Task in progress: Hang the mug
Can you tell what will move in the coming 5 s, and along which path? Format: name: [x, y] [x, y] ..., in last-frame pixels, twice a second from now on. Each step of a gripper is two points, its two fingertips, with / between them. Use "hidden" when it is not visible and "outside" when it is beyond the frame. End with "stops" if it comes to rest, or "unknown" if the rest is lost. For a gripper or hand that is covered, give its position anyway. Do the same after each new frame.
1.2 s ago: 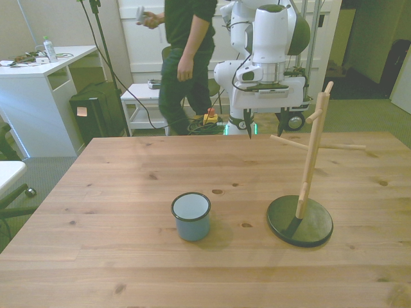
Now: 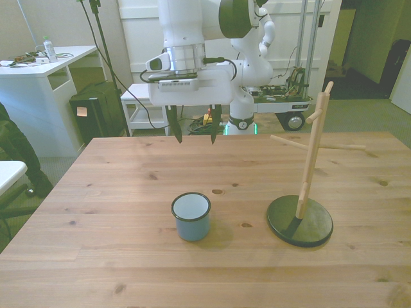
blue enamel mug: [191, 216] [191, 216] [191, 216] [191, 216] [191, 216] [191, 216] [191, 216] [192, 216] [194, 217] [198, 219] [202, 207]
black two-finger gripper: [180, 143]/[213, 144] [156, 163]/[187, 167] [145, 178]/[177, 182] [150, 190]/[182, 195] [158, 203]/[191, 207] [161, 212]/[195, 216] [164, 216]/[196, 219] [168, 219]/[194, 221] [175, 219]/[187, 220] [180, 219]/[184, 219] [184, 207]/[188, 207]

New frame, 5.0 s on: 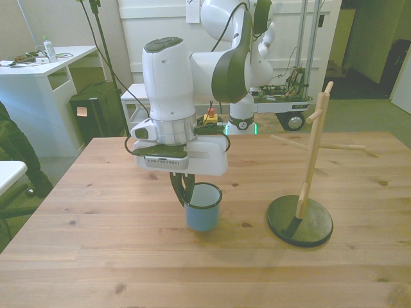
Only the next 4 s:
blue enamel mug: [202, 207] [202, 196] [202, 167] [217, 151] [240, 147] [264, 145] [278, 150] [284, 156] [287, 153]
black two-finger gripper: [184, 207]/[188, 207] [184, 197]/[188, 197] [183, 168]/[188, 168] [196, 153]/[201, 152] [218, 149]/[224, 149] [241, 148]/[247, 147] [254, 153]/[260, 152] [258, 161]/[265, 160] [254, 163]/[265, 163]

